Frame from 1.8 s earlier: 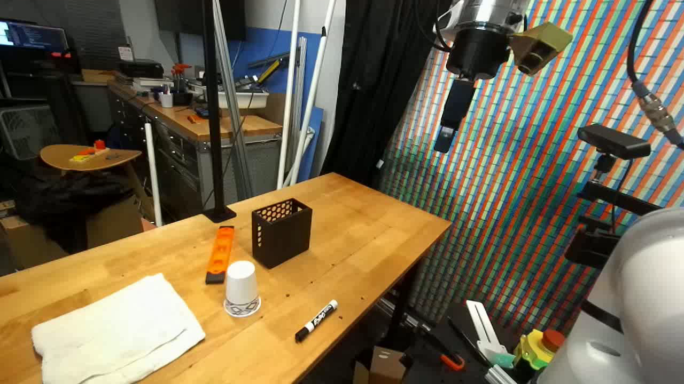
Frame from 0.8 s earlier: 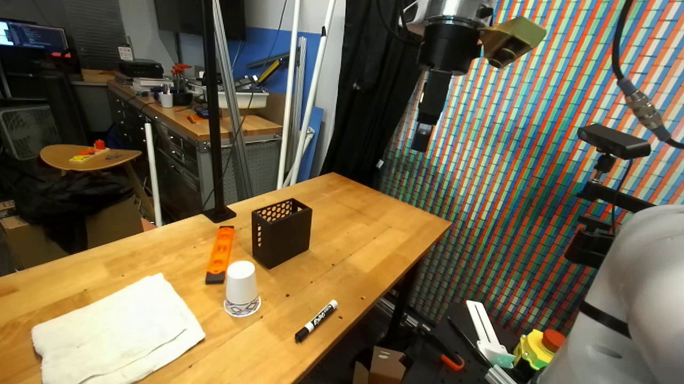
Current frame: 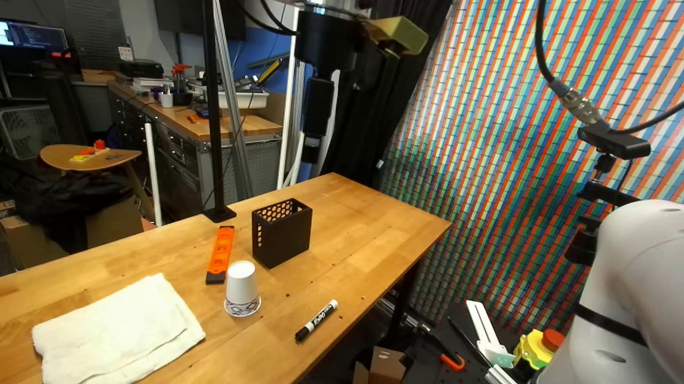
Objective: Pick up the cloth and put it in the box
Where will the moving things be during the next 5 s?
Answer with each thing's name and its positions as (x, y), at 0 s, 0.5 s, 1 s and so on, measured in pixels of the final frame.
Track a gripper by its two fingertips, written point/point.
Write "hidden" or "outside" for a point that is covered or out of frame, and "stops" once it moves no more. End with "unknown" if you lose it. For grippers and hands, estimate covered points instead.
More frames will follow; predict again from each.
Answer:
white cloth: (118, 334) (118, 334) (118, 334) (118, 334) (118, 334) (118, 334) (117, 336) (116, 341) (115, 341) (114, 314) (166, 233)
gripper: (314, 140)/(312, 161) (233, 149)/(229, 176) (142, 171)/(131, 206) (110, 195)/(95, 227) (127, 242)/(116, 275) (136, 272)/(128, 304) (146, 299)/(138, 333) (142, 321)/(136, 340) (134, 324)/(131, 333) (130, 297)/(125, 306) (180, 206)/(176, 212)

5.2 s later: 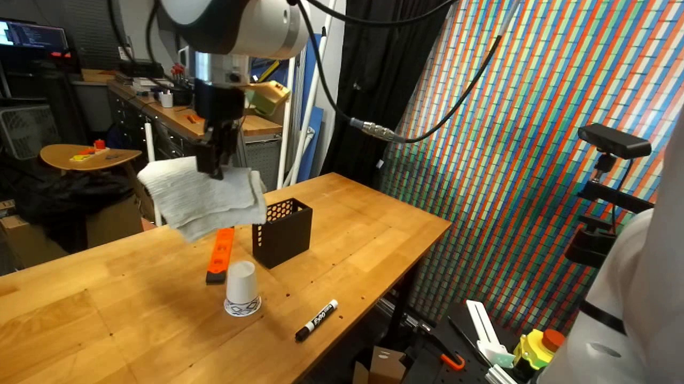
white cloth: (204, 196) (268, 172) (276, 186) (285, 201) (283, 209) stops
gripper: (221, 178)/(218, 182) (283, 157)/(280, 160) (287, 172)/(285, 176) (298, 190)/(295, 193) (291, 209)/(286, 212) (284, 212)/(279, 215) (288, 210)/(283, 213) (284, 222)/(279, 225) (287, 230)/(282, 233) (289, 224)/(281, 228) (296, 187)/(276, 197)

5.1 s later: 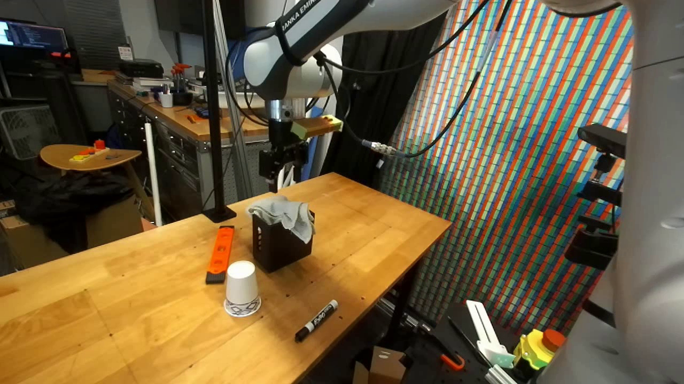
gripper: (297, 182)/(276, 193) (295, 171)/(280, 179) (285, 182)/(283, 183) (283, 192)/(283, 193) (285, 205)/(285, 205) (283, 225)/(283, 225) (283, 236)/(282, 237) (283, 237)/(282, 237) (283, 228)/(282, 228) (282, 198)/(282, 198) (268, 168)/(267, 168)

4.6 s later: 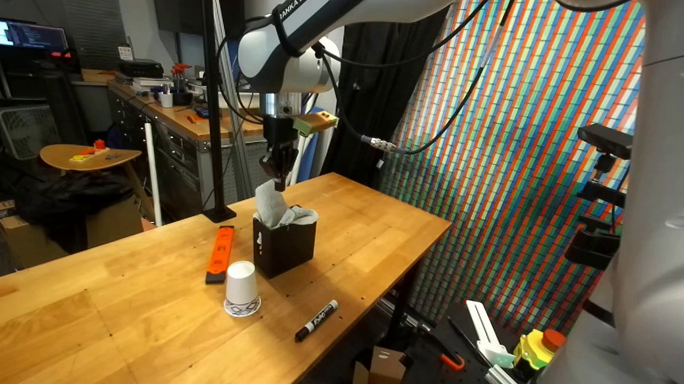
gripper: (281, 192)/(281, 192) (262, 163)/(261, 163) (238, 169)/(238, 169) (235, 189)/(235, 189) (250, 200)/(250, 200) (272, 198)/(272, 198) (291, 201)/(291, 202) (308, 210)/(308, 210) (313, 203)/(313, 203) (297, 191)/(297, 191) (266, 188)/(265, 188)

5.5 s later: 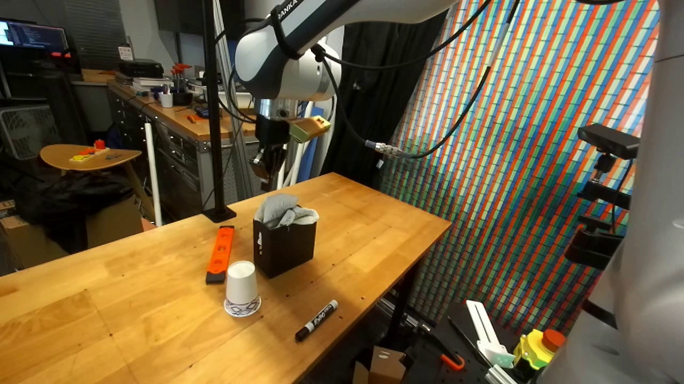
white cloth: (283, 217) (283, 217) (284, 218) (286, 223) (288, 229) (290, 236) stops
gripper: (267, 191)/(267, 191) (274, 190)/(274, 190) (280, 200)/(280, 200) (285, 211)/(285, 211) (287, 224)/(287, 224) (288, 237)/(288, 237) (287, 237)/(287, 237) (284, 224)/(284, 224) (291, 217)/(290, 217) (296, 218)/(296, 218) (299, 223)/(298, 223)

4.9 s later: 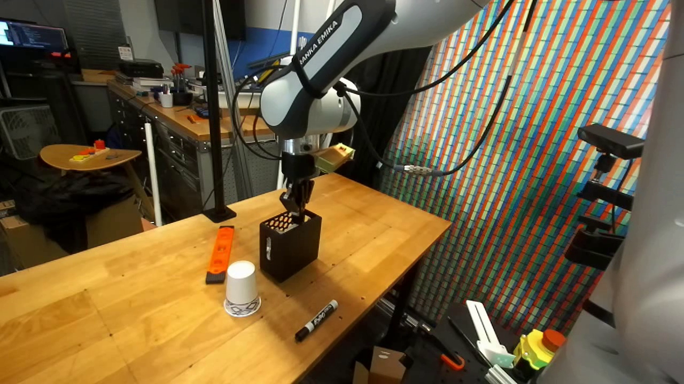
gripper: (298, 223)/(298, 223) (298, 223)/(298, 223) (294, 222)/(294, 222) (291, 221)/(290, 221) (289, 219)/(289, 219) (289, 219)/(289, 219) (290, 223)/(290, 223) (290, 236)/(290, 236) (286, 243)/(286, 243) (285, 232)/(285, 232) (292, 196)/(288, 200)

